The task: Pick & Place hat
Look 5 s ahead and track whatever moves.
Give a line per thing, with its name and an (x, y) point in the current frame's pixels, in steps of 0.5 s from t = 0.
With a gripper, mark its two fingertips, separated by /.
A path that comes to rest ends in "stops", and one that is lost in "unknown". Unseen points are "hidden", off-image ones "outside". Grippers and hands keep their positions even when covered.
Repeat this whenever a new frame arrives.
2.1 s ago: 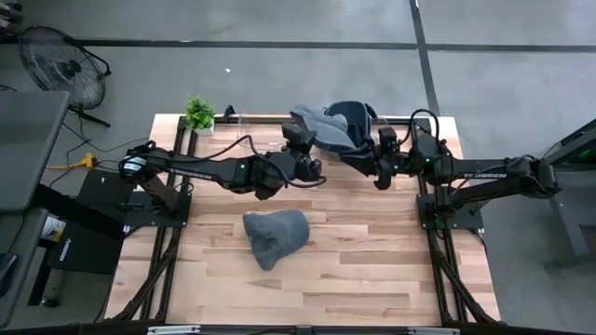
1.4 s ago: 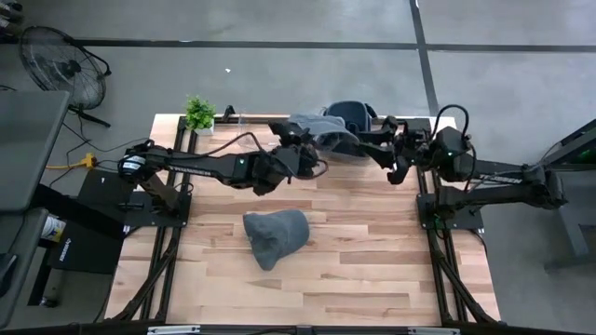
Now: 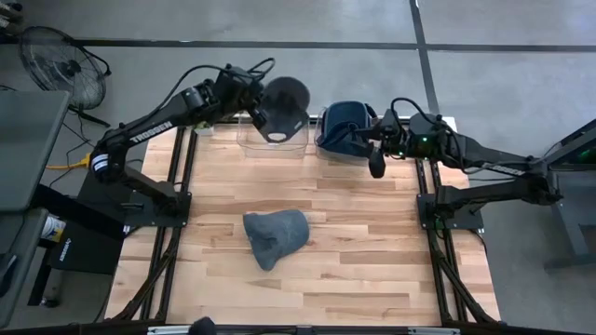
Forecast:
gray baseball cap: (282, 110) (279, 117) (276, 125) (276, 131) (276, 132) (277, 129) stops
robot's left gripper: (261, 93)/(261, 94) (257, 103)/(258, 103) (256, 115)/(256, 115) (256, 124)/(256, 124) (258, 131)/(259, 132) (257, 124)/(261, 128) (248, 107)/(256, 115) (246, 129)/(254, 135) (251, 176)/(260, 182) (247, 202)/(256, 209) (234, 214)/(242, 224)
robot's right gripper: (349, 143)/(352, 133) (347, 140)/(352, 131) (343, 138)/(348, 130) (327, 141)/(333, 134) (325, 142)/(331, 135) (325, 149)/(330, 143) (329, 163)/(334, 156) (327, 189)/(330, 185) (330, 202)/(333, 198) (317, 217)/(320, 215) (307, 221)/(311, 218)

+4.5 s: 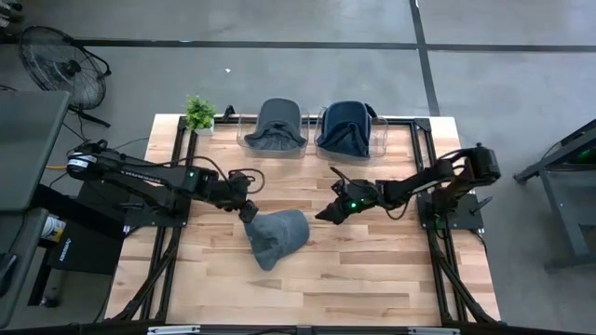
gray baseball cap: (275, 236) (275, 236) (275, 236) (271, 239) (267, 237) (263, 230) (259, 223) (264, 178) (272, 124) (271, 112) (269, 111)
robot's left gripper: (247, 202)/(256, 209) (234, 214)/(242, 224) (231, 217)/(239, 228) (231, 216)/(239, 227) (231, 217)/(239, 227) (231, 217)/(239, 227) (237, 211)/(244, 223) (241, 179)/(248, 194) (245, 161)/(253, 176) (263, 151)/(265, 161) (271, 144)/(270, 153)
robot's right gripper: (317, 217)/(320, 215) (307, 221)/(311, 218) (307, 221)/(312, 218) (302, 224)/(307, 222) (290, 231)/(294, 228) (289, 230)/(290, 229) (284, 221)/(284, 221) (285, 184)/(285, 184) (302, 147)/(302, 147) (307, 136)/(307, 136) (308, 134)/(308, 134)

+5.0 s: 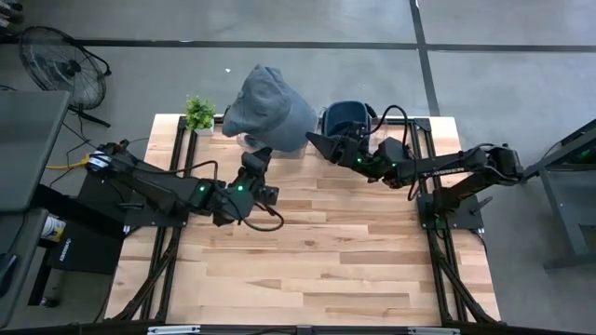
gray baseball cap: (269, 111) (275, 99) (272, 103) (271, 105) (272, 104) (273, 101) (275, 106) (273, 117) (270, 112) (269, 102) (277, 86)
robot's left gripper: (271, 144)/(270, 153) (270, 143)/(270, 151) (269, 132)/(268, 142) (271, 129)/(271, 138) (273, 124)/(273, 134) (277, 114)/(278, 124) (279, 118)/(279, 120) (281, 120)/(281, 120) (277, 116)/(277, 117) (270, 98)/(270, 98) (264, 68)/(264, 68)
robot's right gripper: (308, 134)/(308, 134) (310, 122)/(310, 122) (308, 122)/(308, 122) (307, 124)/(307, 124) (307, 126)/(307, 126) (306, 127)/(306, 127) (307, 124)/(307, 124) (306, 131)/(304, 131) (311, 153)/(306, 151) (332, 169)/(324, 163) (336, 168)/(330, 162)

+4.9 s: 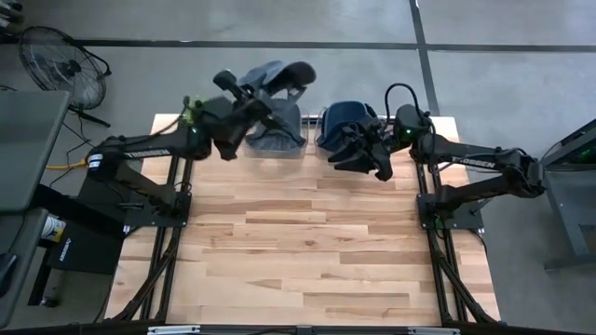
gray baseball cap: (277, 87) (278, 81) (269, 88) (269, 105) (270, 113) (272, 119) (275, 126) stops
robot's left gripper: (265, 73)/(266, 74) (257, 61)/(257, 61) (249, 63)/(249, 64) (254, 79)/(254, 79) (256, 90)/(257, 90) (258, 104)/(259, 104) (267, 121)/(267, 121) (266, 120)/(266, 120) (266, 120)/(268, 122) (264, 115)/(270, 122) (255, 107)/(262, 114)
robot's right gripper: (337, 167)/(330, 161) (336, 171)/(330, 164) (330, 163)/(326, 157) (325, 147)/(325, 141) (325, 138)/(325, 133) (325, 135)/(326, 129) (325, 132)/(327, 127) (325, 132)/(328, 127) (325, 132)/(328, 127) stops

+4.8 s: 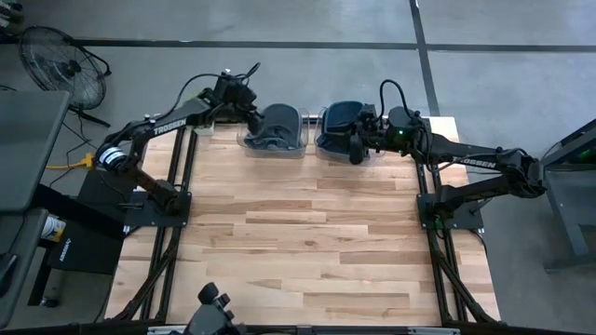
robot's left gripper: (257, 108)/(264, 116) (251, 106)/(257, 111) (256, 120)/(258, 126) (245, 136)/(247, 140) (228, 151)/(230, 154) (224, 156)/(226, 159) (230, 167)/(231, 169) (233, 170)/(234, 173) stops
robot's right gripper: (325, 135)/(327, 130) (328, 138)/(330, 132) (348, 141)/(350, 134) (376, 153)/(377, 145) (389, 164)/(389, 156) (387, 166)/(386, 159) (389, 161)/(387, 155) (385, 157)/(385, 152) (371, 180)/(372, 173) (369, 187)/(370, 179) (369, 187)/(370, 179)

